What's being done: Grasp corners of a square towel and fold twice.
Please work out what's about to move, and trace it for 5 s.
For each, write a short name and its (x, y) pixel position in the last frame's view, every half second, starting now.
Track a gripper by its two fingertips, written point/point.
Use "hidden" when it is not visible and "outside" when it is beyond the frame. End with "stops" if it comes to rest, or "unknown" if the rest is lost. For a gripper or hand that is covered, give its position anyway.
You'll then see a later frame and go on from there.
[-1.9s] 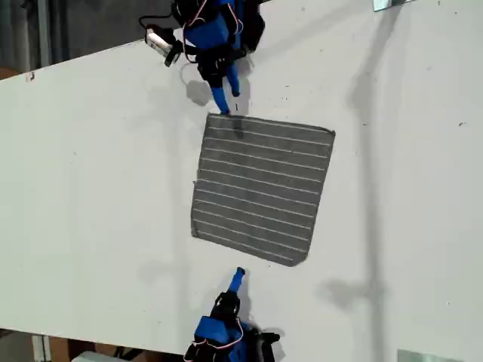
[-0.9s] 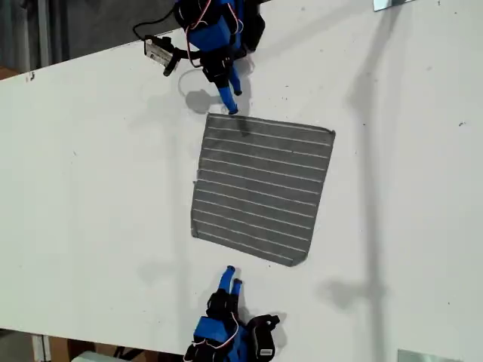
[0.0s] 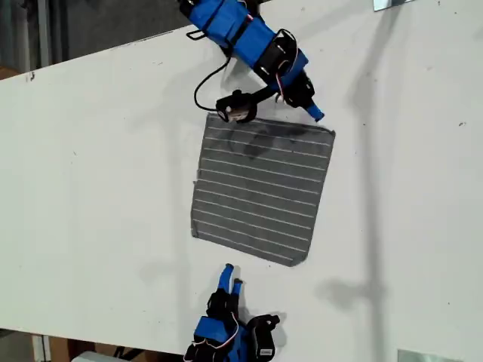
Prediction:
right gripper: (321, 118)/(312, 112) (342, 140)/(330, 130) (332, 151)/(326, 139) (334, 147)/(331, 139) (334, 145)/(333, 139) (334, 143)/(334, 138) (334, 142)/(335, 137) (334, 142)/(335, 137) (334, 142)/(335, 137) (330, 138)/(331, 134) (325, 139)/(327, 135)
left gripper: (229, 265)/(239, 281) (230, 265)/(239, 281) (230, 265)/(239, 280) (236, 265)/(243, 279) (261, 261)/(264, 274) (286, 257)/(285, 269) (300, 252)/(296, 265) (304, 244)/(300, 261) (294, 249)/(295, 258) (295, 255)/(296, 259) (296, 256)/(297, 259)

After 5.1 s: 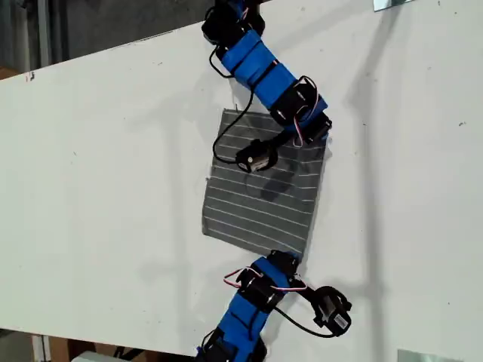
grey striped towel: (265, 182) (250, 182) (241, 179) (238, 175) (235, 173) (236, 174) (236, 175) (236, 176) (237, 175) stops
right gripper: (325, 140)/(326, 136) (280, 139)/(282, 136) (252, 127)/(254, 123) (235, 117)/(237, 113) (225, 115)/(228, 112) (237, 114)/(239, 111) (247, 115)/(249, 111) (259, 122)/(252, 107) (255, 128)/(249, 101) (248, 130)/(245, 103) (244, 128)/(240, 103)
left gripper: (296, 256)/(297, 259) (251, 243)/(253, 247) (218, 242)/(219, 247) (210, 233)/(211, 237) (203, 226)/(204, 231) (211, 230)/(211, 235) (220, 236)/(220, 241) (227, 232)/(221, 253) (218, 236)/(213, 261) (214, 240)/(211, 266) (215, 244)/(213, 270)

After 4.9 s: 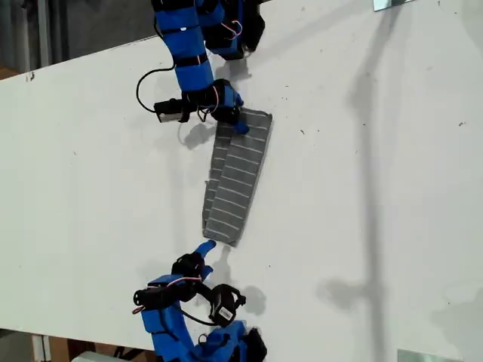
grey striped towel: (235, 174) (235, 165) (235, 155) (235, 147) (234, 148) (234, 147) (235, 143) stops
right gripper: (245, 131)/(241, 104) (239, 120)/(238, 101) (233, 109)/(234, 98) (229, 100)/(231, 95) (231, 108)/(233, 104) (233, 111)/(235, 101) (228, 102)/(232, 84) (221, 104)/(228, 82) (220, 107)/(228, 82) (234, 113)/(241, 89) (236, 113)/(243, 90)
left gripper: (214, 243)/(211, 269) (220, 246)/(218, 272) (226, 249)/(224, 275) (230, 256)/(230, 281) (229, 267)/(232, 292) (229, 266)/(233, 291) (229, 265)/(233, 289) (229, 265)/(233, 289) (228, 259)/(231, 283) (222, 240)/(222, 264) (224, 229)/(224, 248)

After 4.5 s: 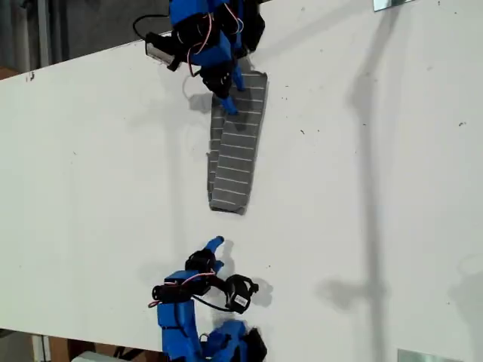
grey striped towel: (235, 140) (235, 143) (234, 146) (234, 150) (233, 157) (229, 175) (228, 181) (228, 172) (229, 167) (228, 169) (228, 177)
right gripper: (235, 113)/(241, 90) (237, 113)/(243, 90) (238, 114)/(245, 90) (240, 114)/(246, 91) (241, 114)/(246, 91) (241, 115)/(246, 91) (240, 115)/(245, 92) (234, 116)/(240, 92) (229, 116)/(235, 91) (230, 119)/(233, 93) (233, 128)/(234, 104)
left gripper: (222, 238)/(222, 263) (224, 228)/(224, 247) (227, 218)/(226, 231) (229, 209)/(229, 217) (230, 216)/(229, 221) (230, 231)/(229, 234) (228, 238)/(227, 245) (220, 240)/(221, 261) (214, 247)/(217, 275) (212, 254)/(216, 281) (211, 256)/(216, 282)

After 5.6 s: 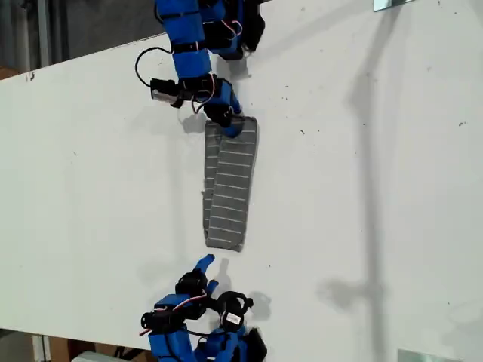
grey striped towel: (229, 183) (230, 186) (230, 169) (229, 151) (229, 156) (228, 164) (228, 171) (228, 176) (228, 180) (227, 183) (229, 184)
right gripper: (236, 134)/(239, 112) (240, 140)/(244, 120) (234, 121)/(238, 108) (228, 100)/(231, 94) (225, 111)/(227, 106) (220, 129)/(222, 125) (218, 148)/(219, 144) (219, 165)/(221, 161) (221, 182)/(222, 179) (221, 196)/(217, 185) (191, 190)/(184, 175)
left gripper: (212, 256)/(216, 283) (211, 257)/(216, 284) (218, 254)/(222, 280) (224, 251)/(228, 276) (229, 254)/(232, 279) stops

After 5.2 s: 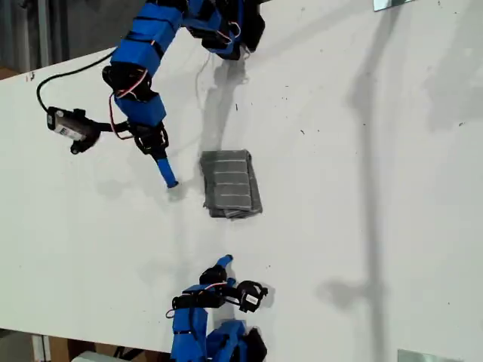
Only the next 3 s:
right gripper: (174, 185)/(166, 169) (207, 140)/(208, 120) (213, 120)/(221, 102) (236, 110)/(241, 94) (241, 108)/(245, 92) stops
left gripper: (231, 256)/(234, 281) (231, 256)/(234, 281) (228, 258)/(231, 282) (217, 267)/(226, 285) (219, 268)/(227, 281) (224, 268)/(230, 277) (230, 268)/(232, 272)

